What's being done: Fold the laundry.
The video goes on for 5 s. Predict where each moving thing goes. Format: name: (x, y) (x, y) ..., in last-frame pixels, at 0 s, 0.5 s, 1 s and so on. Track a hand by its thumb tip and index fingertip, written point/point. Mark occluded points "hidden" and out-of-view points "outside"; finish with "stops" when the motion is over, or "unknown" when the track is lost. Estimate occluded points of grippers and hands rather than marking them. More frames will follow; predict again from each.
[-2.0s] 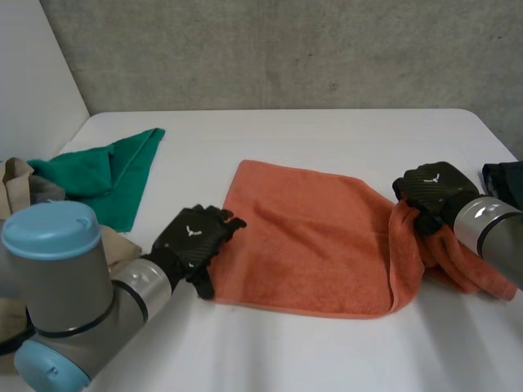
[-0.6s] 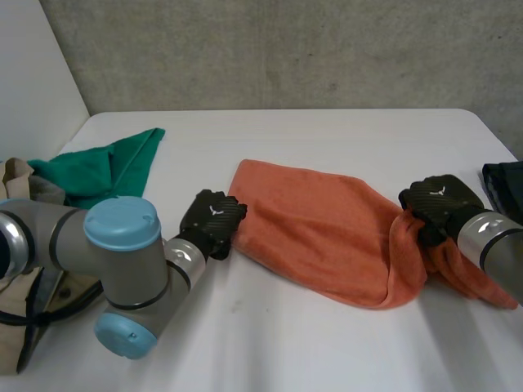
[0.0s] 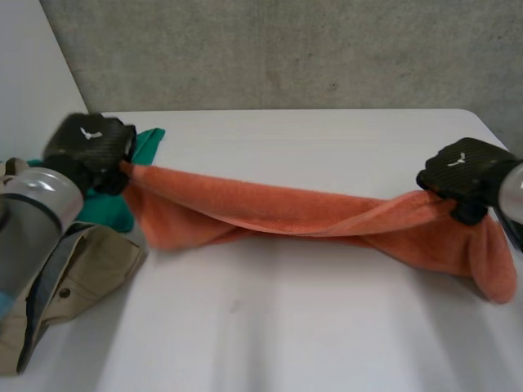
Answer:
orange towel: (323, 223) (274, 20) (286, 117) (298, 214) (297, 214) (282, 235) (297, 228) (290, 220) (281, 211) (279, 215) (285, 225)
left robot hand: (123, 181)/(131, 159) (84, 20)/(90, 0) (116, 108)/(120, 85) (145, 189)/(150, 168) (137, 193)/(142, 170) (95, 278)/(110, 255) (110, 222)/(120, 199) (111, 189)/(119, 166) (114, 165)/(119, 145) (110, 205)/(119, 183) (102, 276)/(117, 251)
right robot hand: (456, 216)/(426, 189) (444, 33)/(439, 4) (436, 132)/(415, 99) (431, 228)/(394, 189) (421, 218)/(390, 194) (515, 282)/(488, 260) (440, 235)/(402, 187) (448, 254)/(422, 207) (426, 274)/(412, 237) (453, 249)/(448, 233) (509, 286)/(480, 256)

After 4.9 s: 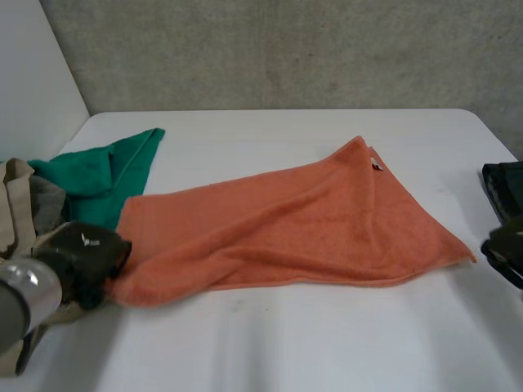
orange towel: (286, 228) (283, 215) (279, 212) (297, 210) (318, 227) (323, 233) (319, 229) (331, 228) (361, 230) (322, 236) (298, 239)
left robot hand: (100, 298)/(117, 273) (111, 187)/(119, 164) (117, 168)/(123, 146) (105, 230)/(116, 206) (117, 226)/(130, 203) (131, 219)/(147, 182) (141, 224)/(162, 162) (150, 225)/(168, 150) (141, 224)/(156, 145) (149, 236)/(167, 155) (157, 228)/(176, 146)
right robot hand: (521, 287)/(493, 263) (460, 279)/(428, 227) (435, 272)/(415, 237) (497, 239)/(479, 218) (490, 223)/(470, 200) (476, 232)/(454, 200) (473, 254)/(449, 208) (507, 249)/(495, 223) (470, 180)/(455, 159) (353, 215)/(311, 160) (311, 238)/(266, 173)

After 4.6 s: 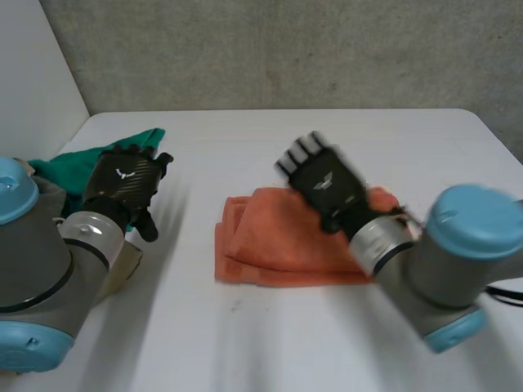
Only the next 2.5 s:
orange towel: (311, 237) (295, 240) (279, 242) (272, 243) stops
left robot hand: (151, 238)/(171, 158) (159, 226)/(178, 143) (167, 213)/(184, 128) (188, 216)/(217, 131) (219, 231)/(267, 145) (250, 246)/(317, 160)
right robot hand: (327, 228)/(279, 165) (307, 241)/(262, 175) (288, 254)/(246, 185) (287, 266)/(253, 196) (297, 278)/(277, 208) (308, 290)/(300, 220)

